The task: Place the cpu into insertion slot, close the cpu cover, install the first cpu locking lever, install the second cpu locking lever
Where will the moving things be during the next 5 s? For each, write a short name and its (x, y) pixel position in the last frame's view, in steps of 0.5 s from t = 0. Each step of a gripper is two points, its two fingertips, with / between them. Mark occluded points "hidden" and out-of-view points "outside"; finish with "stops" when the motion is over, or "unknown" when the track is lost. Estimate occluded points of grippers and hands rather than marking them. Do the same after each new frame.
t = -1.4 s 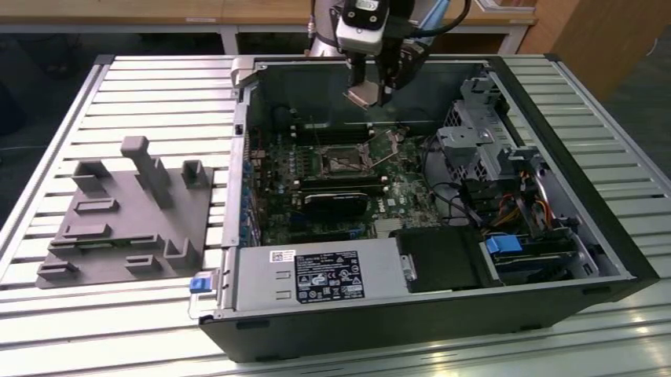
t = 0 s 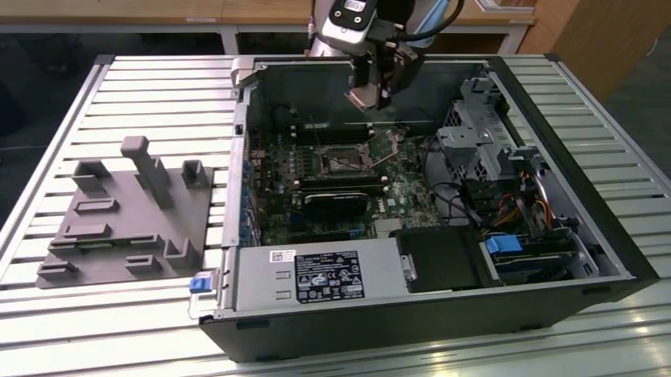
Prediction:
gripper: (378, 119)/(361, 100) (378, 120)/(362, 101) (378, 121)/(362, 101) (377, 122)/(363, 102) (377, 123)/(364, 103) (376, 124)/(365, 103) (376, 125)/(366, 104) (375, 126)/(367, 105) (374, 127)/(367, 106) (372, 128)/(366, 107) (371, 132)/(364, 111)

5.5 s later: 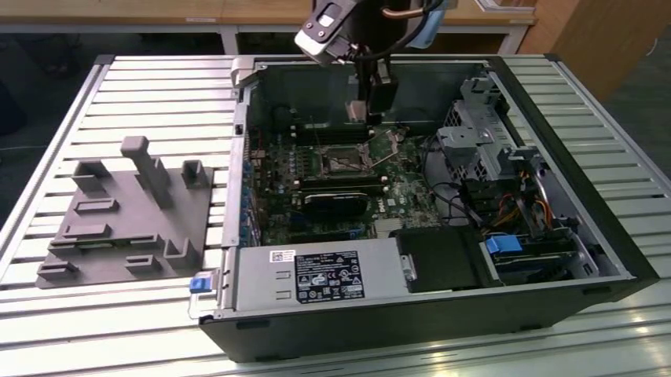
silver square CPU: (363, 111) (362, 113) (361, 115) (361, 118) (360, 121) (359, 123) (358, 126) (356, 127) (356, 129) (355, 131) (353, 134)
gripper: (370, 135)/(364, 114) (370, 137)/(364, 116) (369, 139)/(363, 118) (369, 140)/(363, 120) (369, 143)/(363, 123) (368, 146)/(362, 126) (367, 148)/(360, 128) (365, 147)/(359, 128) (364, 149)/(358, 130) (363, 152)/(357, 133) (361, 155)/(356, 135)

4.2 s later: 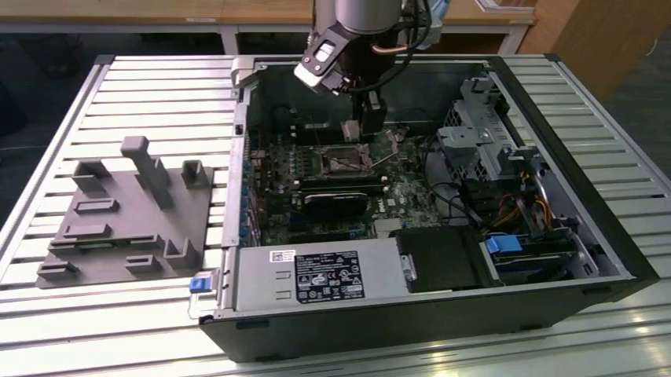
silver square CPU: (355, 130) (354, 132) (353, 135) (351, 137) (349, 139) (348, 142) (347, 145) (346, 148) (345, 151) stops
gripper: (364, 151)/(358, 131) (362, 154)/(357, 134) (360, 156)/(355, 136) (358, 157)/(353, 138) (356, 159)/(351, 140) (354, 161)/(350, 142) (353, 162)/(349, 143) (351, 164)/(347, 146) (350, 168)/(346, 149) stops

